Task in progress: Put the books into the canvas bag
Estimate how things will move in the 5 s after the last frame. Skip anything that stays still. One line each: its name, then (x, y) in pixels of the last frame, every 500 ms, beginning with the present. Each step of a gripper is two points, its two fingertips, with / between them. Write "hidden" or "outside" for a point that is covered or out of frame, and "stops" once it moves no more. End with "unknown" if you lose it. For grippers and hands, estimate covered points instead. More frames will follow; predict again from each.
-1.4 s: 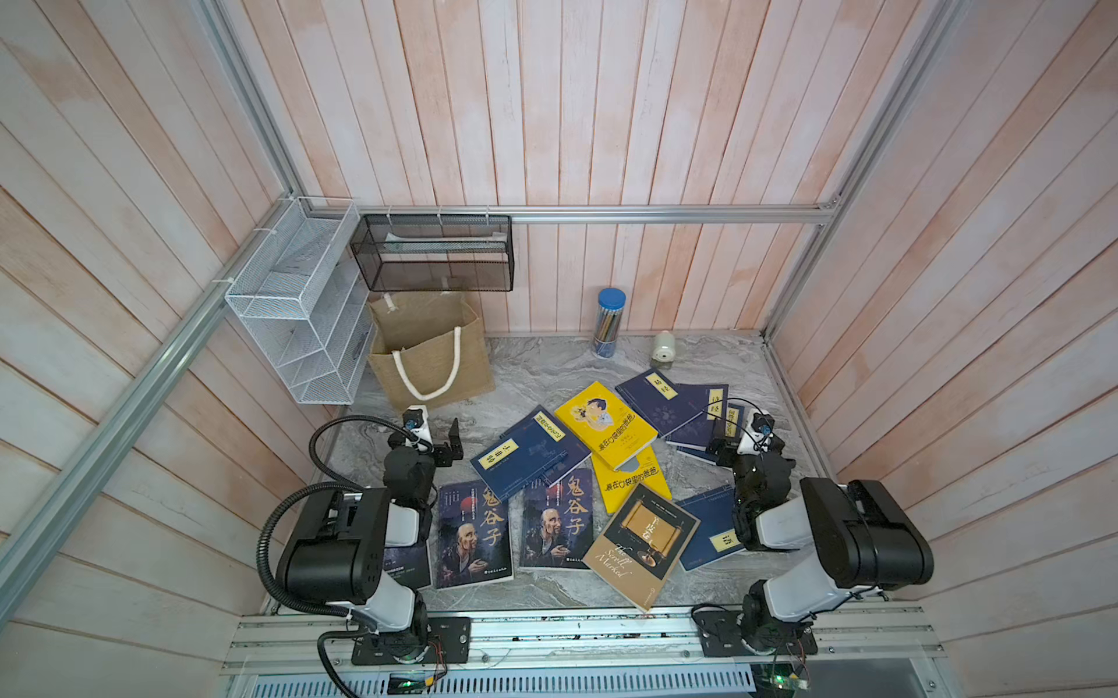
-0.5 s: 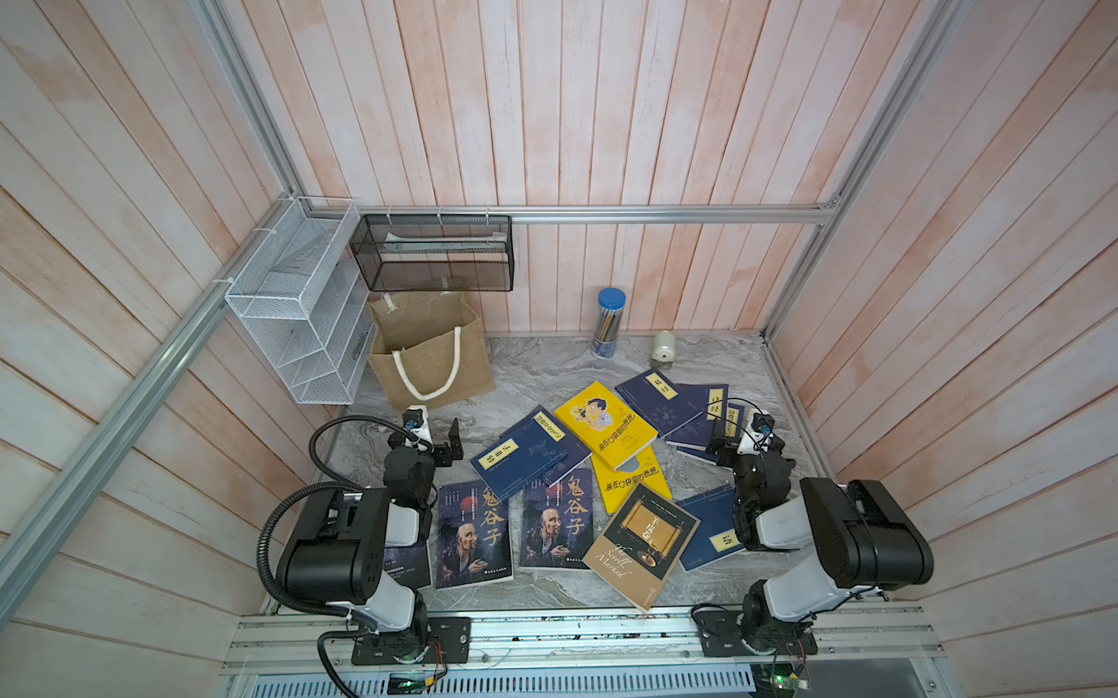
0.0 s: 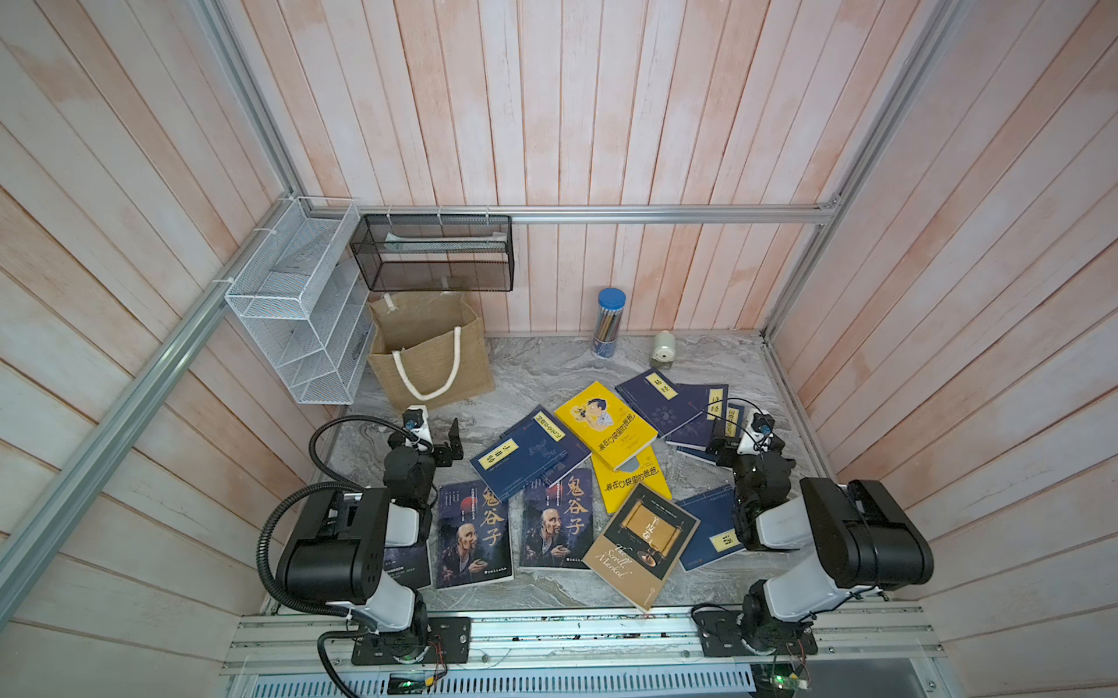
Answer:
tan canvas bag: (430, 349) (430, 349) (430, 349) (430, 350) (431, 351) (452, 369) (455, 372) stops
robot's left gripper: (413, 422)/(455, 421) (411, 423)/(453, 421) (404, 336)/(452, 340) (423, 306)/(462, 324) (463, 350)/(464, 350) (496, 362)/(502, 365) (455, 357)/(488, 379) (449, 382)/(450, 383) (465, 380)/(466, 380) (483, 358)/(502, 353) (524, 378)/(553, 378)
robot's right gripper: (717, 420)/(760, 426) (720, 425)/(763, 431) (702, 393)/(747, 394) (628, 376)/(669, 369) (611, 392)/(647, 386) (603, 401)/(637, 397) (588, 407)/(621, 401) (582, 409)/(614, 405) (585, 414)/(614, 416) (622, 427)/(651, 435) (646, 424)/(675, 431)

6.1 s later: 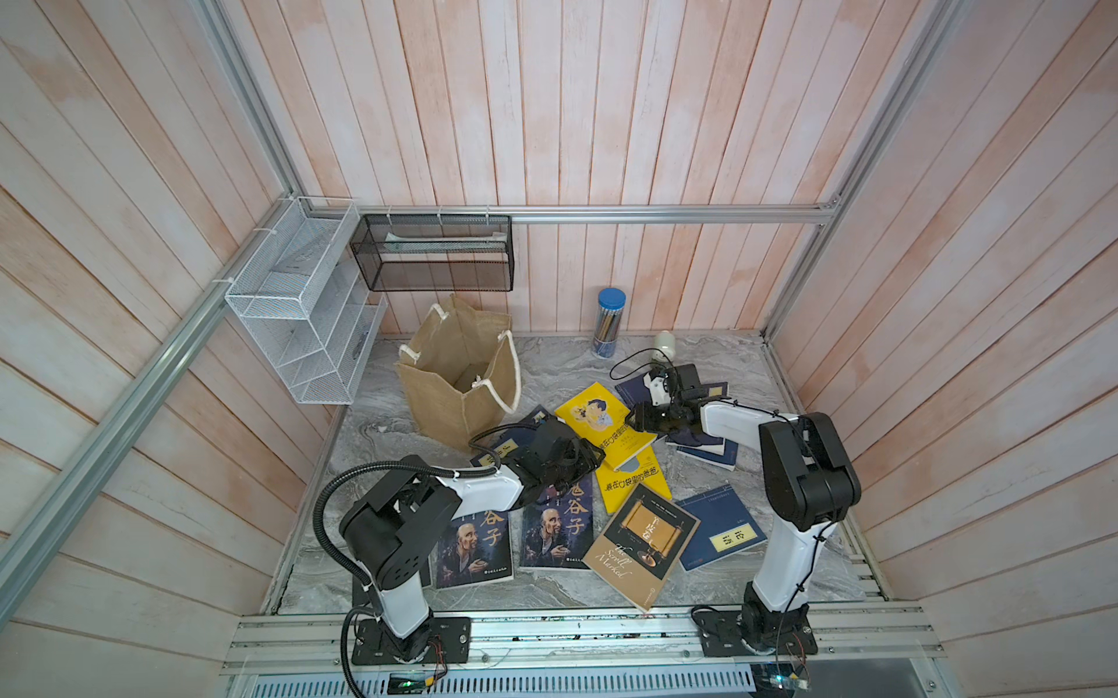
yellow cartoon book: (606, 424) (607, 424) (608, 424) (610, 424) (612, 419) (620, 408) (603, 373) (618, 391) (615, 405) (596, 412) (577, 405)
robot's left gripper: (587, 466)/(604, 454) (602, 463)/(614, 451) (601, 462)/(613, 450) (602, 461)/(613, 448) (609, 445)/(614, 439) (613, 439)/(616, 437) (585, 413)/(588, 413) (590, 429)/(593, 431) (588, 443)/(591, 444) (569, 434)/(577, 437) (563, 404)/(564, 405)
robot's right gripper: (627, 420)/(643, 422) (628, 422)/(640, 423) (631, 427)/(642, 427) (634, 430)/(644, 430) (636, 436)/(645, 436) (645, 431)/(662, 432) (658, 412)/(679, 414) (637, 409)/(650, 408) (631, 416)/(635, 416) (616, 422)/(617, 421) (604, 425)/(605, 425)

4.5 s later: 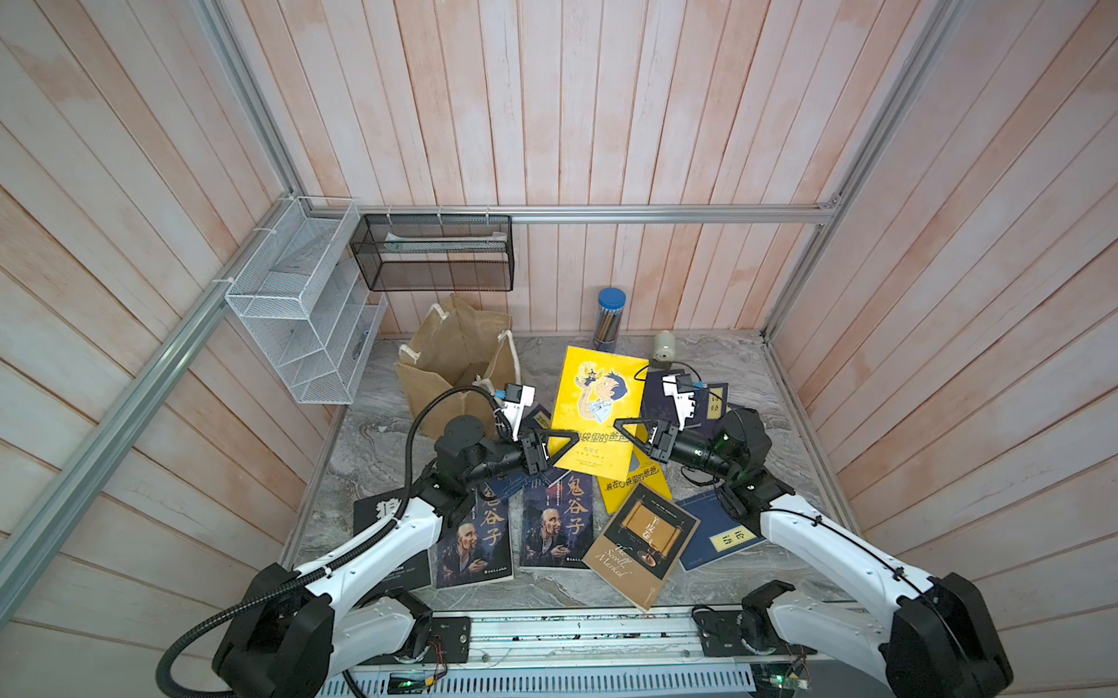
yellow cartoon book: (596, 412) (577, 405) (545, 381) (471, 312) (458, 332) (452, 358) (459, 363) (463, 377) (460, 386) stops
robot's left gripper: (569, 434)/(577, 437) (563, 404)/(564, 405) (527, 370)/(530, 370) (445, 295)/(451, 296) (447, 326)/(452, 328) (442, 349)/(447, 350) (463, 362)/(468, 363) (469, 384)/(473, 384) (458, 379)/(472, 377) (419, 324)/(442, 323) (451, 330)/(474, 331)
robot's right gripper: (616, 422)/(617, 421) (604, 425)/(605, 425) (583, 406)/(590, 405) (539, 366)/(553, 370) (486, 348)/(501, 352) (485, 364)/(485, 364) (487, 343)/(487, 343) (489, 351)/(489, 351) (490, 352)/(490, 352) (492, 351)/(494, 351) (510, 355)/(520, 354)

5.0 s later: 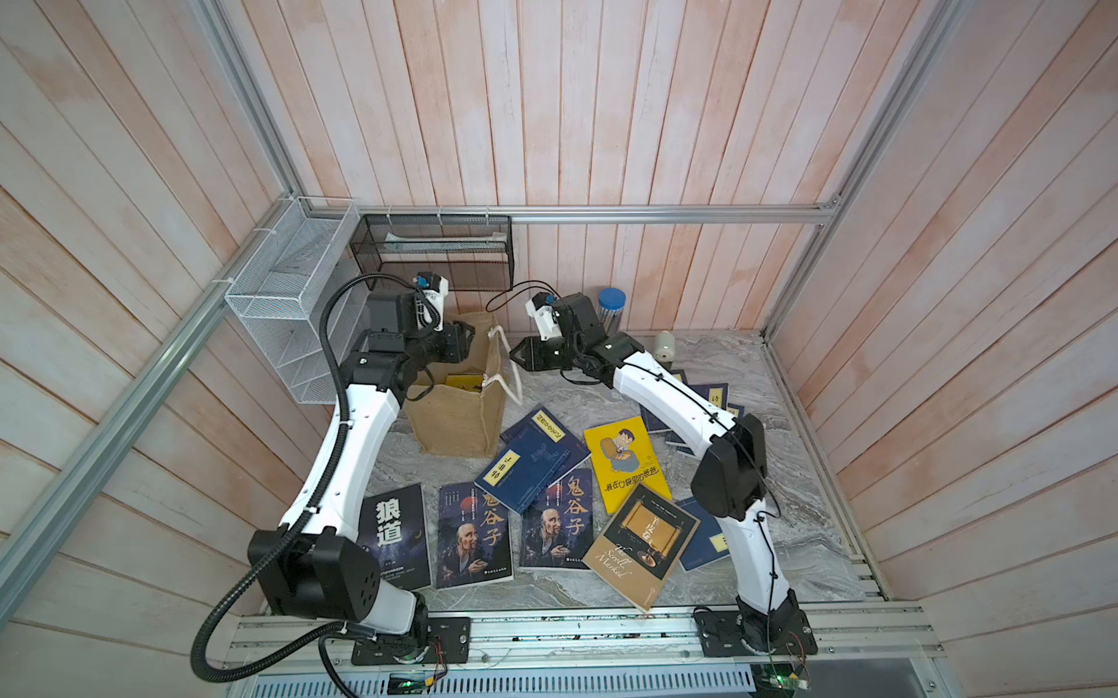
tan and black book: (641, 546) (641, 546) (641, 546) (641, 546) (641, 546) (640, 547) (638, 542) (638, 504) (583, 421) (548, 401) (563, 412)
robot's left gripper: (451, 330)/(474, 331) (531, 408)/(552, 414) (591, 454)/(611, 463) (611, 488)/(629, 496) (609, 513)/(626, 519) (612, 527)/(628, 532) (622, 531)/(626, 532) (621, 490)/(625, 491) (568, 417)/(572, 418) (530, 398)/(534, 400) (539, 408)/(541, 410)
robot's right gripper: (510, 355)/(520, 354) (590, 427)/(603, 428) (636, 469)/(653, 474) (658, 490)/(679, 498) (671, 516)/(696, 527) (663, 538)/(684, 549) (661, 537)/(676, 546) (656, 498)/(673, 507) (642, 452)/(658, 458) (612, 418)/(623, 415) (605, 419)/(609, 407)

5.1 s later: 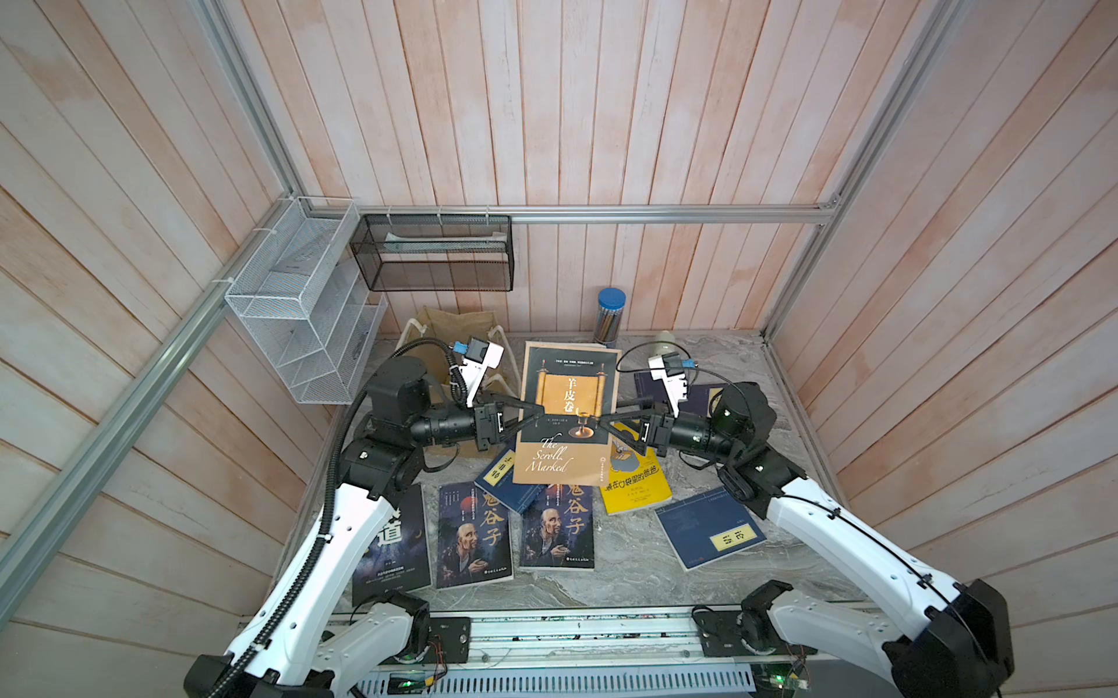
tan and black book: (566, 414) (573, 405) (567, 394) (554, 378) (491, 322) (462, 318) (455, 337) (456, 354) (459, 368) (457, 375) (456, 383)
robot's left gripper: (541, 409)/(543, 411) (546, 400)/(547, 402) (535, 391)/(542, 396) (536, 390)/(537, 391) (463, 325)/(467, 325) (440, 310)/(445, 310) (441, 342)/(446, 342) (445, 352)/(450, 353) (467, 381)/(470, 380) (461, 381)/(470, 380) (442, 372)/(458, 369)
robot's right gripper: (602, 419)/(606, 409) (600, 409)/(600, 406) (604, 398)/(604, 397) (589, 394)/(590, 393) (556, 348)/(563, 350) (506, 335)/(520, 340) (490, 351)/(504, 355) (494, 352)/(494, 352) stops

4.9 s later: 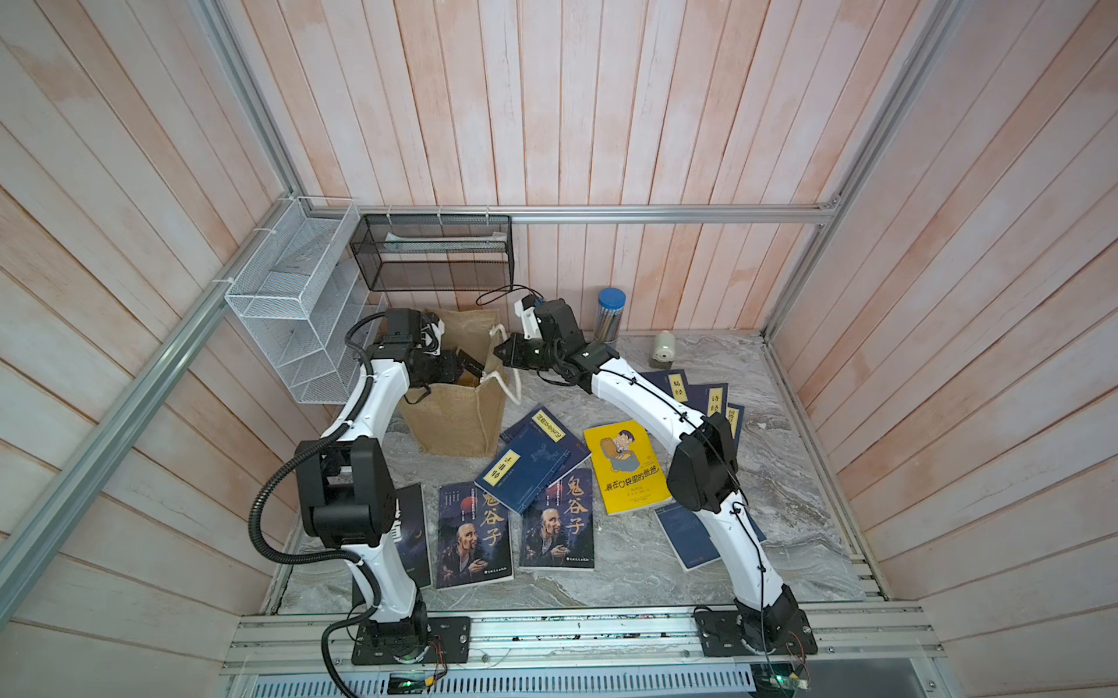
robot's left gripper: (446, 372)/(462, 370) (433, 367)/(450, 365) (430, 329)/(450, 328) (530, 418)/(548, 420) (589, 473)/(606, 469) (606, 477)/(622, 470) (600, 476)/(616, 468) (591, 481)/(608, 472) (599, 480)/(614, 470) (598, 472)/(607, 465) (609, 459)/(616, 453)
robot's right gripper: (494, 351)/(494, 351) (493, 351)/(495, 351) (509, 337)/(519, 338) (607, 413)/(619, 416) (658, 448)/(670, 453) (656, 466)/(667, 470) (653, 469)/(663, 473) (652, 469)/(661, 472) (654, 466)/(657, 467) (649, 456)/(651, 457) (646, 459)/(647, 460)

